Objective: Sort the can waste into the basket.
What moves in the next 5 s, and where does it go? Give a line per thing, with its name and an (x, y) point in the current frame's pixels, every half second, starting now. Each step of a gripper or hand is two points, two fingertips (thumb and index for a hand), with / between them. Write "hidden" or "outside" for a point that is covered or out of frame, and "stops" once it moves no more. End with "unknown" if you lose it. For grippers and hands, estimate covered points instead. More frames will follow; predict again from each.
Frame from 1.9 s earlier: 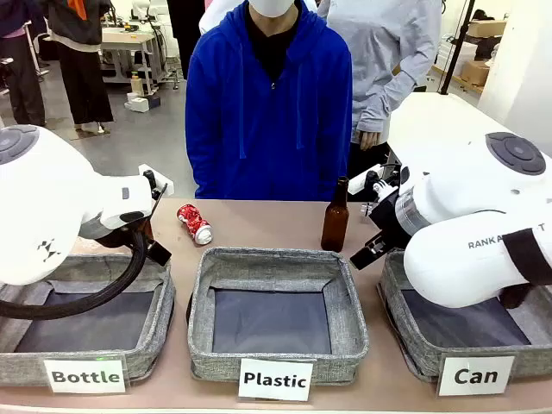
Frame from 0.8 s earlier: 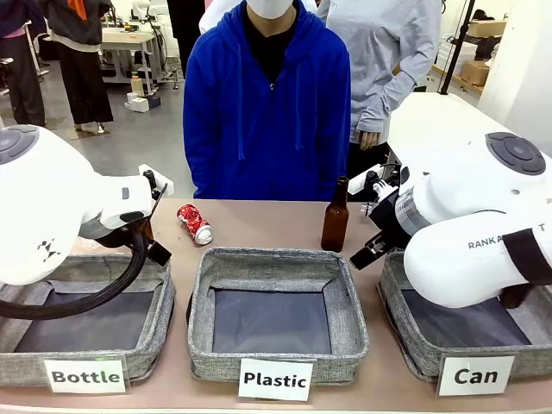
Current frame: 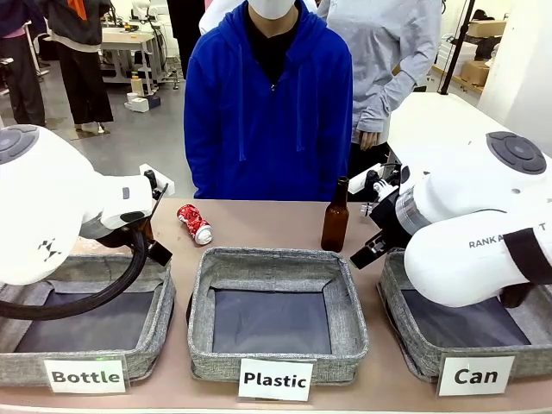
brown glass bottle: (138, 224) (138, 224) (138, 224) (138, 224) (138, 224) (138, 224) (138, 224) (138, 224) (139, 223) (136, 229) (124, 280)
hand on the left: outside outside outside outside outside outside outside outside (155, 236)/(128, 246) (153, 235)/(121, 244) (135, 268)/(101, 286)
robot's left gripper: (166, 262)/(136, 242) (198, 248)/(169, 235) (62, 202)/(66, 204) outside outside outside outside (27, 164)/(8, 183) (69, 154)/(38, 171) (69, 130)/(41, 154) outside
robot's right gripper: (382, 242)/(354, 262) (405, 237)/(374, 252) (477, 229)/(458, 218) outside outside outside stops

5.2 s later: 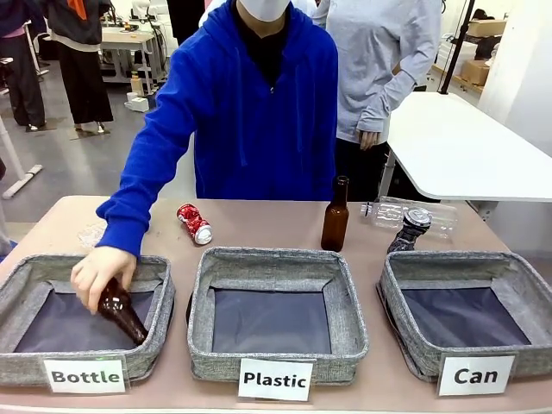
small plastic bottle with pink label: (113, 229) (113, 229) (113, 229) (113, 229) (113, 229) (113, 229) (113, 229) (110, 220) (154, 223) (217, 243) (232, 287)
hand on the left: (125, 288)/(93, 312) (129, 258)/(110, 272) (195, 186)/(192, 190) (229, 167)/(232, 163) (233, 167)/(236, 163) (202, 183)/(195, 182) (130, 221)/(98, 224) (125, 225)/(91, 223) (171, 223)/(138, 227) (236, 228)/(207, 243) (252, 227)/(235, 241)
robot's left gripper: outside outside outside (35, 151)/(11, 177) (138, 190)/(96, 195) (171, 189)/(128, 197) (168, 187)/(126, 199) (20, 178)/outside outside outside outside

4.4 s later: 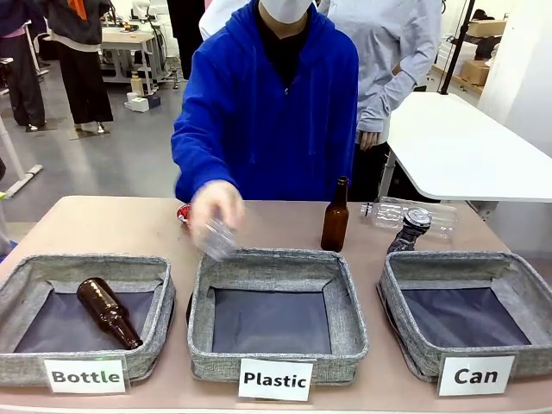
small plastic bottle with pink label: (214, 234) (229, 278) (244, 323) (237, 324) stops
hand on the left: (233, 229)/(201, 243) (249, 227)/(229, 241) (265, 226)/(258, 239) (243, 171)/(248, 166) outside outside outside outside outside outside outside
hand on the right: outside outside outside outside outside outside outside (318, 201)/(325, 208) (332, 169)/(346, 184) (412, 192)/(427, 206) (423, 210)/(443, 218)
robot's left gripper: outside outside outside (73, 207)/(41, 252) (120, 190)/(79, 220) (161, 186)/(116, 192) (185, 184)/(144, 185) (199, 182)/(161, 185) (220, 195)/(185, 201) (210, 200)/(177, 211) (211, 202)/(182, 217)

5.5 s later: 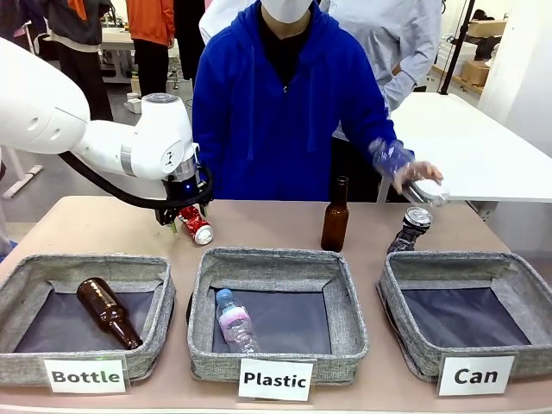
small plastic bottle with pink label: (236, 324) (236, 324) (236, 324) (228, 326) stops
crushed red can: (195, 224) (196, 224) (189, 217) (128, 205) (95, 229) (72, 262) (65, 275) (195, 241) (377, 213) (448, 243) (451, 274)
large clear plastic bottle: (409, 174) (393, 147) (319, 219) (287, 281) (284, 291) stops
hand on the right: (398, 191)/(429, 182) (368, 161)/(410, 181) (312, 215)/(341, 248) (299, 255)/(314, 285) outside outside outside outside outside outside outside
robot's left gripper: (202, 219)/(180, 229) (197, 221)/(189, 225) (198, 216)/(182, 223) (157, 199)/(138, 204) (109, 226)/(94, 220) (97, 281)/(94, 271) (99, 280)/(97, 269) (234, 260)/(234, 237) (391, 237)/(391, 215) (474, 270)/(470, 250) (477, 286)/(472, 257)

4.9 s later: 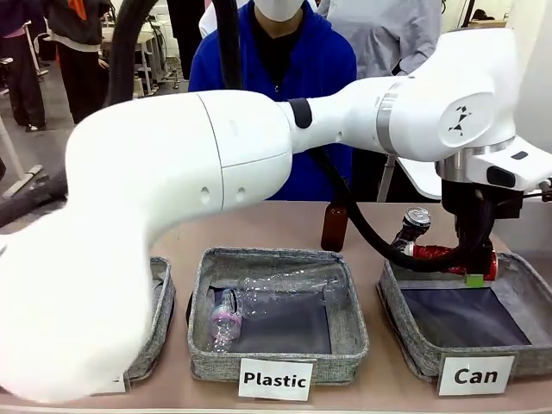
crushed red can: (452, 261) (449, 324) stops
brown glass bottle: (336, 219) (336, 219) (336, 219) (327, 214) (284, 193) (248, 212) (213, 232) (178, 251) (142, 271) (107, 290) (72, 310)
hand on the left: outside outside outside (247, 186)/(241, 196) (265, 178)/(259, 195) (253, 178)/(248, 194) (242, 177)/(237, 192) (230, 177)/(225, 190) (218, 177)/(214, 188) (206, 177)/(203, 186) (194, 177)/(192, 184)
hand on the right: outside (307, 184)/(305, 194) (322, 214)/(345, 230) (314, 224)/(332, 233) (296, 186)/(295, 203) outside outside outside outside outside outside
robot's left gripper: (476, 288)/(470, 257) (480, 280)/(476, 247) (467, 274)/(465, 244) (456, 231)/(457, 200) (329, 223)/(320, 200) (137, 183)/(140, 196) outside outside outside outside outside

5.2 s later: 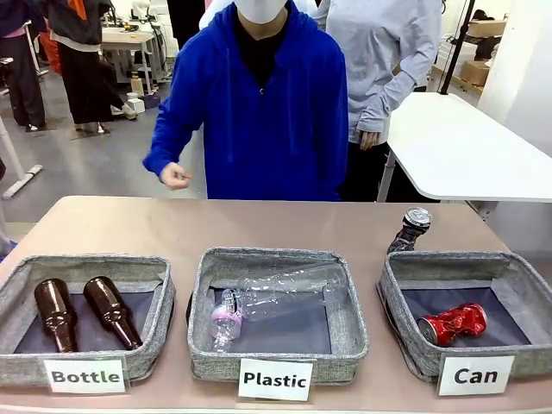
robot's left gripper: outside (128, 204)/(108, 217) (80, 203)/(87, 220) (67, 210)/(80, 227) stops
robot's right gripper: outside outside outside outside outside (549, 269)/outside (495, 226)/(490, 239) (495, 226)/(492, 236) (467, 197)/(472, 207) (444, 211)/(466, 230) (433, 219)/(458, 236)

